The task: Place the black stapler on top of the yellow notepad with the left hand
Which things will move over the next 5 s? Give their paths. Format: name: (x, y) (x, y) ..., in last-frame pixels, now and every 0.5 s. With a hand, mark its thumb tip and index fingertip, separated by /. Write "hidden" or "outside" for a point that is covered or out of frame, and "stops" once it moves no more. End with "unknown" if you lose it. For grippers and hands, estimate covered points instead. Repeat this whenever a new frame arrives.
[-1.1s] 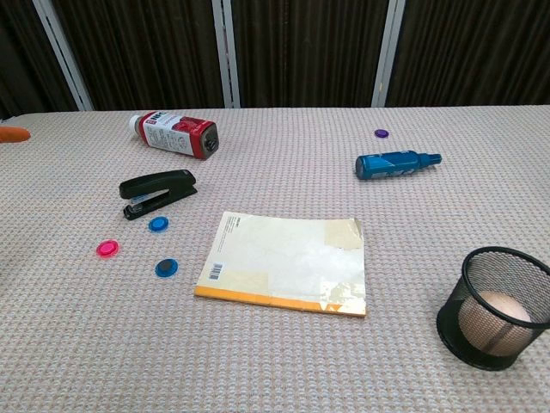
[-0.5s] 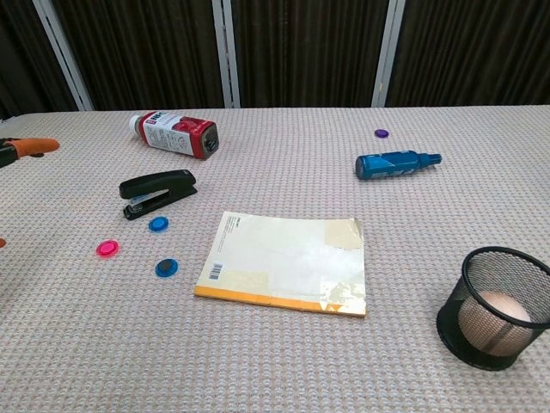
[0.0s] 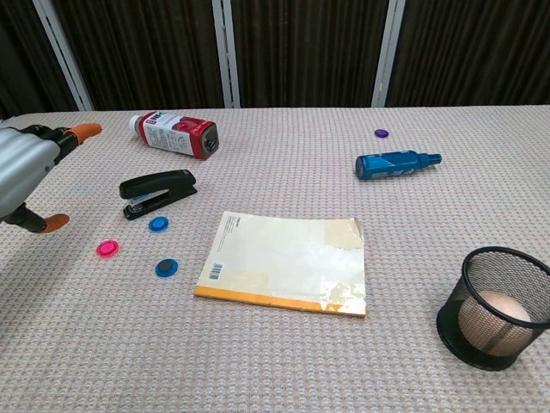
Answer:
black stapler: (158, 192) (158, 192) (158, 191) (156, 190) (157, 191) (163, 191) (157, 184) (154, 166) (210, 167) (301, 207) (294, 236)
left robot hand: (69, 219)/(101, 128) (106, 209)/(131, 132) (133, 204)/(154, 136) (135, 197)/(154, 129) (139, 203)/(152, 157) (147, 207)/(151, 179) (139, 197)/(139, 174) (133, 176)/(131, 156) (188, 178)/(186, 156) (276, 216)/(276, 193) (268, 244)/(268, 222)

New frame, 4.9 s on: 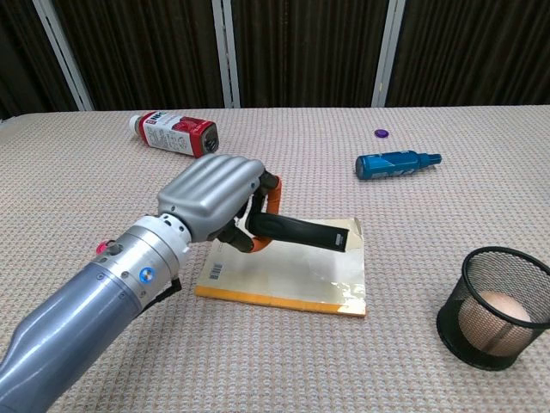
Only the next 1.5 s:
black stapler: (297, 231) (280, 256) (286, 260) (288, 262)
left robot hand: (272, 239)/(272, 217) (255, 264)/(256, 241) (242, 256)/(263, 182) (117, 227)/(149, 123)

